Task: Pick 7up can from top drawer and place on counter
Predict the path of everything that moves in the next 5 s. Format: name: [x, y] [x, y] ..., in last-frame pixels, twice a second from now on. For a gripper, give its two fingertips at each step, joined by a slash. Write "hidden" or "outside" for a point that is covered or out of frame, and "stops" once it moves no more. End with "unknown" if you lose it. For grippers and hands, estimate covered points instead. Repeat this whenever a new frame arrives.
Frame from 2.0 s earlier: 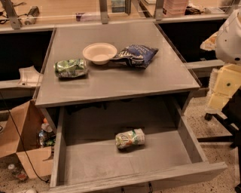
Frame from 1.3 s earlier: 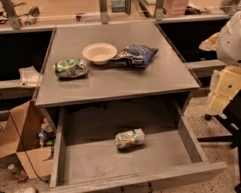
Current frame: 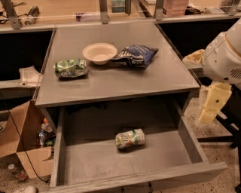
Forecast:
robot gripper with yellow fingers: [183, 60]/[201, 126] [172, 74]/[188, 140] [164, 82]/[177, 146] [157, 87]/[167, 148] [150, 92]/[157, 150] [146, 97]/[154, 155] [141, 102]/[150, 161] [137, 105]/[145, 160] [136, 105]/[142, 158] [133, 107]/[139, 158] [129, 111]/[136, 162]

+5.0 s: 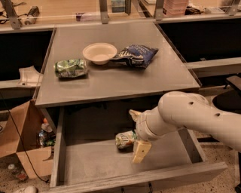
silver-green 7up can: [130, 138] [130, 138] [130, 138] [130, 138] [130, 138] [130, 138] [129, 141] [129, 141] [129, 141] [135, 140] [142, 138]
robot gripper with yellow fingers: [129, 111]/[136, 162] [127, 111]/[133, 159] [126, 113]/[131, 159] [125, 115]/[130, 161] [123, 119]/[128, 160] [122, 123]/[126, 158] [121, 132]/[122, 150] [121, 132]/[122, 150] [121, 132]/[122, 150] [127, 131]/[128, 149] [133, 129]/[135, 147]

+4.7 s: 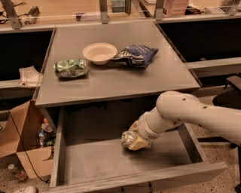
silver-green 7up can: [137, 140] [145, 137] [154, 132] [163, 126] [166, 124] [175, 119] [188, 112] [199, 106] [204, 97] [206, 86] [197, 81]
robot gripper with yellow fingers: [128, 131]/[130, 149] [136, 128]/[138, 146] [144, 123]/[146, 141] [153, 116]/[155, 135] [155, 114]/[157, 132] [164, 109]/[166, 127] [177, 102]/[179, 121] [187, 96]/[188, 115] [192, 86]/[193, 106] [194, 75]/[195, 95] [186, 71]/[187, 90]

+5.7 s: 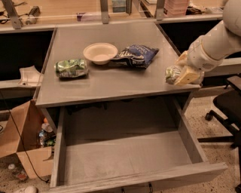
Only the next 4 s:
silver-green 7up can: [185, 75] [185, 74] [182, 68] [178, 61] [176, 59] [170, 64] [165, 67] stops
robot gripper with yellow fingers: [174, 65]/[176, 84] [175, 64]/[176, 84] [172, 59]/[174, 77] [168, 51]/[171, 69] [166, 50]/[169, 67] [161, 55]/[164, 72] [156, 58]/[159, 75] stops

